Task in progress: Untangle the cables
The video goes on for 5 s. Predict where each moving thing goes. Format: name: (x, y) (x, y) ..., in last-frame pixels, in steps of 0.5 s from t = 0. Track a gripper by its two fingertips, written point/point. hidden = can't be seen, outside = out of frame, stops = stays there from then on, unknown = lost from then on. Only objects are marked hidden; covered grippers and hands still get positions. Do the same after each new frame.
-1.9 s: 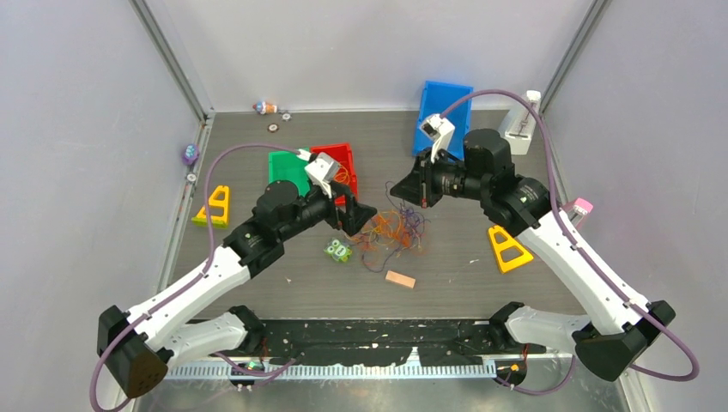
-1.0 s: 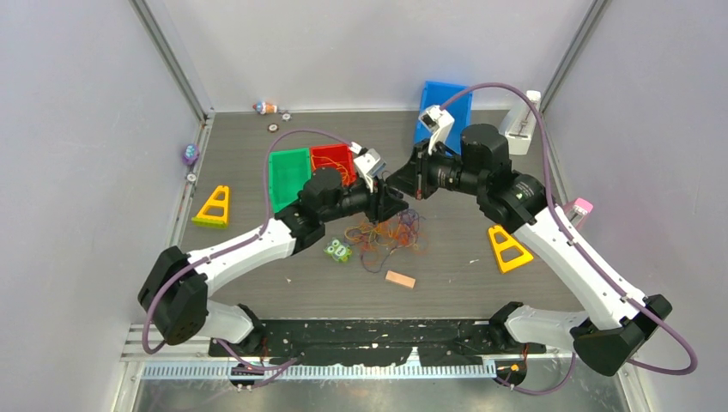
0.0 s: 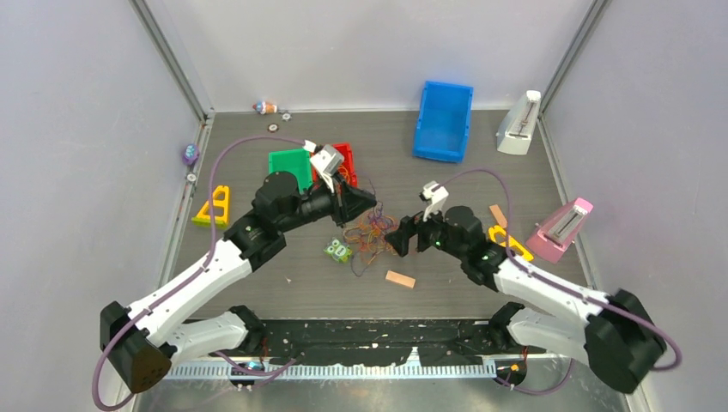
dark purple cable: (372, 222) (345, 171) (286, 176) (288, 176) (284, 170) (278, 187) (275, 183) (271, 166) (274, 149) (278, 127) (277, 123)
red-orange cable: (375, 233) (379, 225) (363, 222) (363, 224) (365, 226) (413, 230) (446, 232) (438, 229) (429, 225) stops
yellow-orange cable: (370, 234) (372, 227) (364, 231) (366, 233) (371, 235) (421, 243) (453, 246) (439, 241) (427, 238) stops
red-orange cable: (372, 237) (375, 230) (366, 225) (366, 227) (368, 230) (415, 234) (448, 236) (439, 232) (430, 229) stops
short purple cable: (375, 228) (370, 225) (381, 230) (381, 231) (381, 230) (413, 226) (441, 226) (444, 232) stops
robot's left gripper: (375, 199)/(376, 200) (323, 132)/(324, 133) (271, 133)/(272, 133) (277, 138)/(278, 138) (267, 131)/(268, 131) (250, 138)/(251, 139) (266, 149)/(267, 149) (273, 143)/(274, 142) (266, 111)/(268, 111) (263, 77)/(264, 76) (266, 87)/(267, 87)
robot's right gripper: (386, 236)/(409, 222) (395, 228)/(421, 225) (420, 216)/(447, 219) (368, 226)/(391, 212) (323, 237)/(346, 221) (415, 219)/(416, 219) (408, 217)/(436, 218) (386, 216)/(410, 207) (378, 209)/(400, 196) (378, 206)/(401, 191) (379, 203)/(403, 189)

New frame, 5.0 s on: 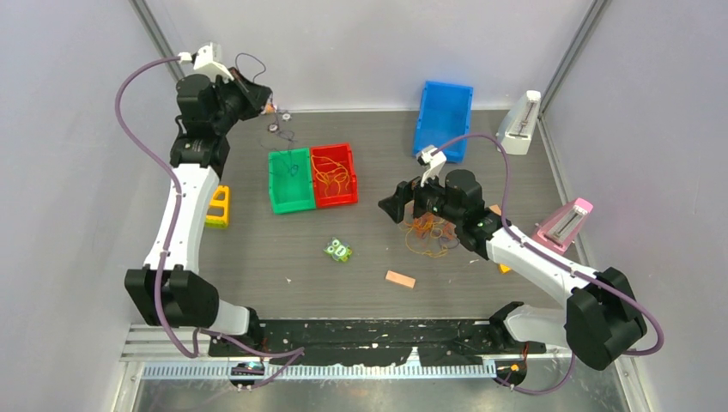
dark purple cable: (276, 123) (281, 149) (285, 176) (289, 179) stops
red-orange cable: (429, 225) (429, 225) (429, 225) (429, 225) (429, 225) (429, 225) (429, 225) (427, 223) (419, 219) (411, 216) (406, 213)
yellow-orange cable: (427, 238) (427, 238) (428, 238) (428, 236) (427, 234) (425, 230) (424, 228) (419, 224) (412, 221) (405, 218) (401, 217)
red-orange cable: (430, 229) (430, 229) (430, 229) (430, 229) (430, 229) (430, 229) (430, 229) (428, 227) (421, 224) (413, 221) (408, 219)
short purple cable: (442, 236) (442, 236) (442, 236) (442, 236) (442, 236) (442, 236) (442, 236) (440, 236) (430, 235) (418, 235) (410, 235)
robot's left gripper: (268, 89)/(269, 88) (279, 121)/(280, 121) (266, 132)/(267, 132) (269, 123)/(270, 123) (283, 168)/(285, 168) (298, 192)/(300, 191) (283, 185)/(299, 180) (286, 198)/(314, 194) (305, 228)/(334, 235) (335, 198)/(362, 208) (348, 206)/(373, 219)
robot's right gripper: (379, 203)/(403, 189) (381, 206)/(405, 192) (382, 208)/(405, 194) (384, 207)/(407, 194) (385, 210)/(408, 198) (385, 211)/(408, 199) (388, 209)/(412, 198) (400, 210)/(428, 203) (412, 231)/(440, 230) (387, 234)/(412, 225) (401, 226)/(424, 219)

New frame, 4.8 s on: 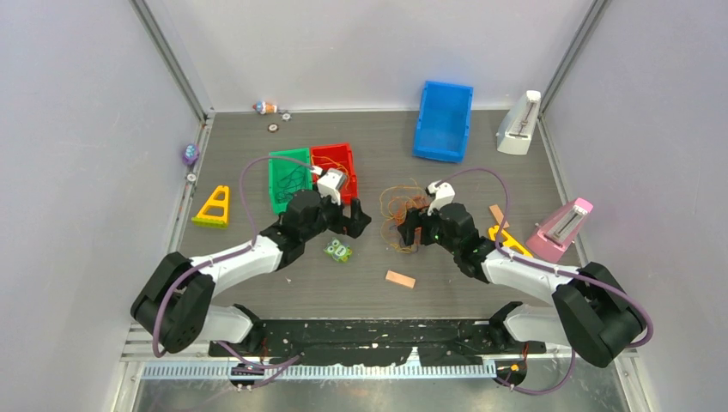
red-orange cable: (406, 213) (407, 213) (408, 213) (408, 213) (409, 212) (420, 213) (424, 214) (423, 213) (411, 210) stops
yellow-orange cable: (400, 216) (403, 218) (406, 220) (406, 222) (404, 218) (407, 216) (412, 215) (411, 218) (400, 223) (398, 231) (402, 239)
red-orange cable: (408, 219) (408, 219) (408, 219) (408, 219) (409, 219) (415, 222) (419, 223) (418, 225) (406, 229) (406, 236) (409, 241)
short purple cable: (411, 234) (408, 236) (406, 237) (406, 237) (406, 236) (407, 237) (410, 238) (414, 238) (404, 241) (399, 244) (400, 246)
robot's left gripper: (345, 206)/(370, 218) (367, 207)/(390, 222) (377, 214)/(394, 226) (378, 220)/(394, 229) (379, 229)/(379, 230) (365, 219)/(366, 219) (368, 213)/(371, 215) (379, 216)/(397, 230) (355, 209)/(377, 226) (347, 201)/(371, 217) (373, 181)/(397, 202)
robot's right gripper: (399, 227)/(424, 220) (403, 222)/(424, 217) (422, 218)/(440, 218) (419, 218)/(425, 217) (421, 215)/(422, 215) (448, 210)/(449, 210) (452, 213)/(453, 213) (433, 210)/(434, 210) (414, 166)/(415, 165) (416, 171)/(416, 171) (414, 174)/(415, 174)

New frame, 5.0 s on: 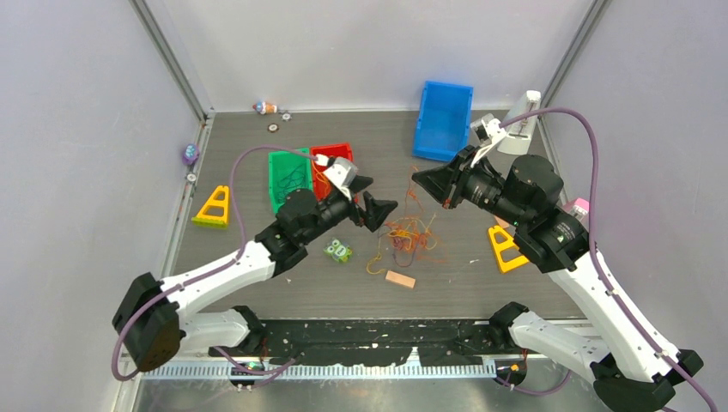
red-orange cable: (415, 213) (422, 184) (436, 140) (459, 101) (484, 68) (486, 107) (474, 192) (469, 231) stops
yellow-orange cable: (402, 239) (402, 234) (402, 230) (408, 226) (409, 221) (403, 220) (400, 220) stops
red-orange cable: (409, 241) (406, 240) (404, 238) (402, 235) (401, 228) (396, 228) stops
short purple cable: (400, 246) (399, 241) (398, 235) (394, 232) (388, 226) (382, 227) stops
robot's left gripper: (373, 181)/(397, 202) (379, 199)/(403, 217) (383, 215)/(403, 227) (387, 220)/(391, 222) (373, 220)/(388, 223) (375, 225)/(377, 225) (369, 214)/(370, 214) stops
robot's right gripper: (414, 174)/(415, 174) (409, 174)/(409, 174) (439, 90)/(440, 90) (496, 33)/(497, 33) outside (559, 3)/(560, 4) (507, 188)/(511, 190) (446, 209)/(474, 212) (405, 218)/(427, 213) (398, 209)/(419, 202) (395, 211)/(415, 203)

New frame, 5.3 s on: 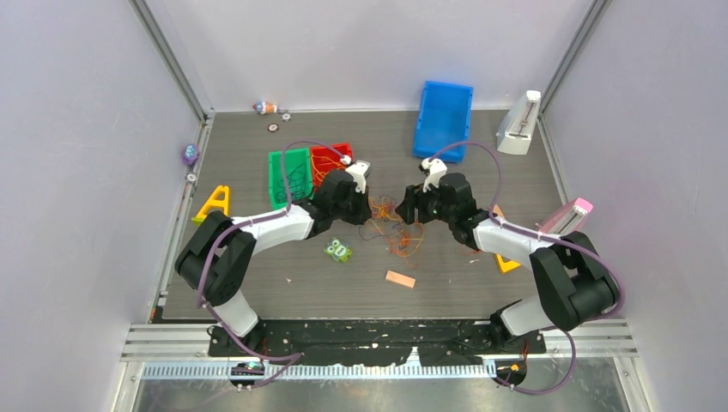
red-orange cable: (469, 232) (469, 232) (472, 232) (478, 231) (475, 231) (466, 229) (465, 230) (466, 231) (468, 232) (464, 230) (458, 186)
yellow-orange cable: (397, 223) (397, 223) (407, 215) (387, 217) (380, 212) stops
red-orange cable: (394, 229) (394, 229) (402, 220) (378, 227) (370, 222) stops
short purple cable: (378, 226) (378, 226) (377, 231) (363, 224) (364, 221) stops
robot's left gripper: (370, 213)/(371, 214) (371, 213)/(372, 214) (357, 209)/(358, 209) (328, 206)/(329, 205) (350, 207)/(351, 207) (355, 206)/(356, 207) stops
robot's right gripper: (396, 210)/(413, 204) (399, 213)/(401, 212) (455, 196)/(456, 196) (519, 204)/(520, 205) (498, 212)/(500, 213) (479, 234)/(506, 253) (468, 221)/(491, 242) (461, 219)/(481, 240) (464, 212)/(487, 233) (469, 215)/(473, 217) (458, 186)/(460, 187)

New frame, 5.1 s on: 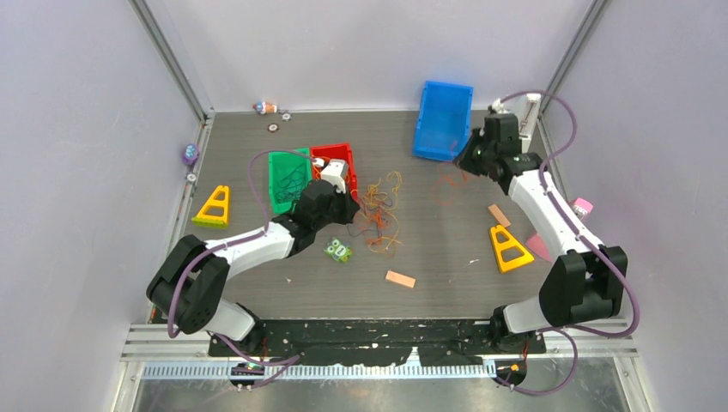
red-orange cable: (456, 173) (444, 134) (438, 124) (439, 130) stops
yellow-orange cable: (380, 211) (380, 211) (380, 211) (380, 211) (380, 211) (380, 212) (401, 196) (434, 167) (439, 175) (430, 202) (427, 204)
red-orange cable: (373, 222) (373, 222) (373, 222) (373, 222) (374, 222) (374, 222) (388, 213) (404, 204) (411, 211) (418, 218) (417, 219)
short purple cable: (369, 221) (369, 221) (369, 221) (369, 221) (370, 221) (370, 221) (375, 221) (385, 221) (398, 219) stops
robot's left gripper: (357, 205)/(358, 205) (357, 205)/(358, 205) (357, 205)/(358, 205) (358, 205)/(359, 205) (361, 207)/(362, 207) (361, 207)/(362, 207) (361, 207)/(362, 207) (375, 202)/(376, 203) (375, 216)/(385, 220) (367, 176)/(393, 191) (417, 163)/(436, 179)
robot's right gripper: (455, 161)/(456, 162) (446, 100)/(447, 100) (431, 95)/(449, 105) (432, 118)/(455, 126) (395, 177)/(419, 177) (388, 185)/(401, 184) (431, 151)/(432, 151) (544, 58)/(545, 59) (543, 50)/(544, 50) (465, 107)/(466, 107) (458, 101)/(459, 101)

